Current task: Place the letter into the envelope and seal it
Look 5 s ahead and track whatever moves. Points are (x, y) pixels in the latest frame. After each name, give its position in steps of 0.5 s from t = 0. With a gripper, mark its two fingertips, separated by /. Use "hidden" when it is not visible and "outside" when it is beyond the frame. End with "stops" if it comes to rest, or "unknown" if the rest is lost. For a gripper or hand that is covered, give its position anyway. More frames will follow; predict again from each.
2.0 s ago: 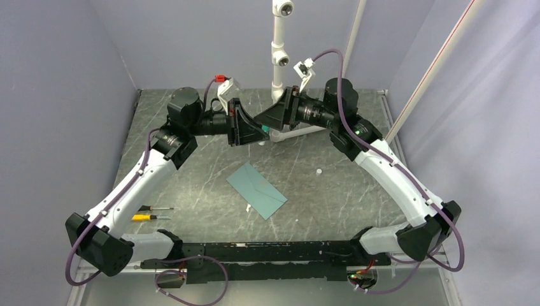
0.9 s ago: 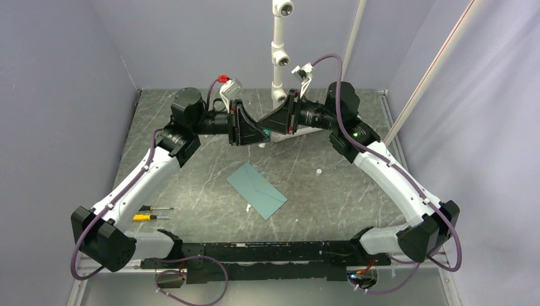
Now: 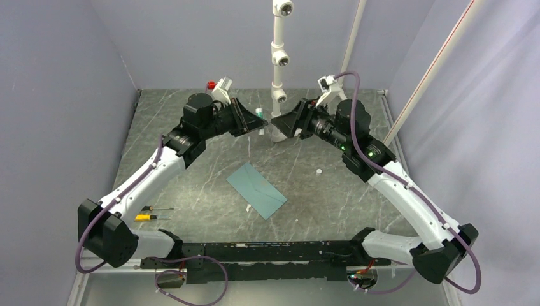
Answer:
green and white glue stick: (260, 121) (257, 116) (257, 116) (256, 118) (249, 136) (245, 147) (244, 149) (243, 146) (237, 141) stops
robot's left gripper: (264, 123)/(266, 122) (261, 117)/(263, 116) (261, 118)/(263, 116) (242, 118)/(253, 110) (239, 130)/(244, 126) (241, 142)/(243, 139) (240, 149)/(241, 148) (239, 145)/(241, 144) (232, 140)/(235, 140) stops
robot's right gripper: (272, 120)/(286, 117) (257, 135)/(272, 129) (255, 126)/(260, 124) (258, 128)/(260, 126) (253, 144)/(254, 141) (249, 154)/(250, 151) (248, 156)/(249, 154) (246, 161)/(251, 145) (274, 139)/(291, 136) (315, 167)/(327, 169) (317, 170)/(325, 171)

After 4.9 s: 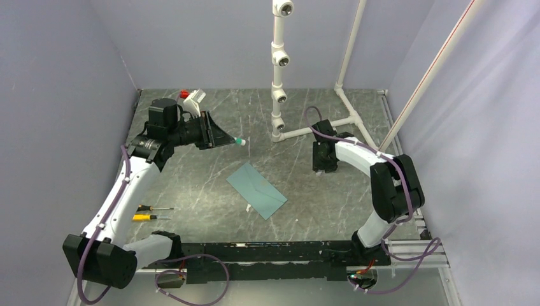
green and white glue stick: (235, 140) (235, 140) (240, 131) (245, 126) (246, 128) (246, 127) (245, 119) (245, 114) (246, 112) stops
small white glue cap: (319, 172) (317, 172) (298, 142) (268, 128) (260, 130) (258, 129) (258, 122) (258, 117) (259, 113) stops
robot's left gripper: (231, 140)/(234, 140) (231, 140)/(234, 139) (236, 132)/(238, 131) (242, 126)/(243, 126) (243, 128)/(244, 128) (244, 128)/(245, 128) (244, 117)/(243, 117) (243, 114)/(242, 113) (243, 110)/(242, 110) stops
robot's right gripper: (318, 170)/(326, 171) (317, 171)/(321, 171) (300, 141)/(304, 142) (269, 127)/(270, 126) (261, 129)/(263, 128) (259, 130)/(261, 129) (260, 122)/(261, 120) (260, 117)/(261, 116) (261, 111)/(261, 111) (259, 108)/(259, 109) (256, 106)/(256, 106)

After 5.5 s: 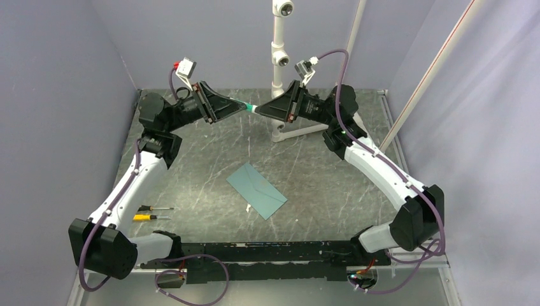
green and white glue stick: (245, 106) (246, 110) (246, 113) (249, 123) (248, 129) (248, 127) (249, 126) (251, 127) (254, 126) (260, 135) (269, 143)
small white glue cap: (256, 109) (257, 115) (259, 118) (260, 125) (258, 130) (259, 128) (260, 127) (261, 127) (263, 128) (270, 136) (279, 143)
robot's left gripper: (247, 106)/(247, 106) (250, 113)/(251, 113) (251, 125)/(255, 123) (247, 125)/(248, 123) (249, 131)/(249, 129) (250, 132)/(250, 131) (252, 128)/(252, 127) (254, 130)/(254, 130) (258, 129)/(258, 129) (263, 135)/(264, 134) (264, 145)/(266, 143)
robot's right gripper: (254, 110)/(254, 111) (258, 117)/(258, 118) (259, 116)/(259, 117) (260, 125)/(260, 126) (259, 130)/(259, 130) (259, 130)/(259, 130) (259, 127)/(259, 127) (260, 128)/(260, 129) (260, 126)/(260, 127) (269, 125)/(271, 128) (295, 135)/(304, 145)

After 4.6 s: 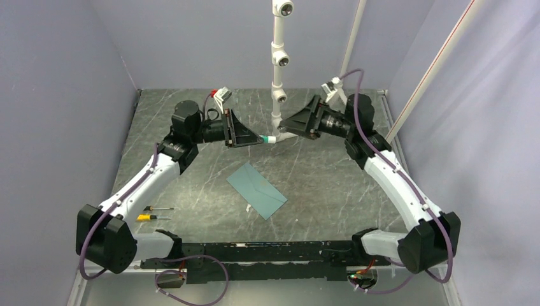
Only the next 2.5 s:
green and white glue stick: (262, 139) (272, 144) (281, 150) (282, 145) stops
small white glue cap: (273, 139) (281, 145) (290, 150) (289, 142) stops
robot's left gripper: (262, 140)/(263, 139) (267, 153)/(269, 150) (285, 153)/(286, 150) (283, 154)/(287, 144) (262, 153)/(272, 143) (178, 179)/(200, 166)
robot's right gripper: (281, 122)/(287, 128) (296, 138)/(305, 147) (300, 143)/(308, 152) (299, 145)/(306, 153) (309, 152)/(326, 164) (328, 166)/(352, 176)

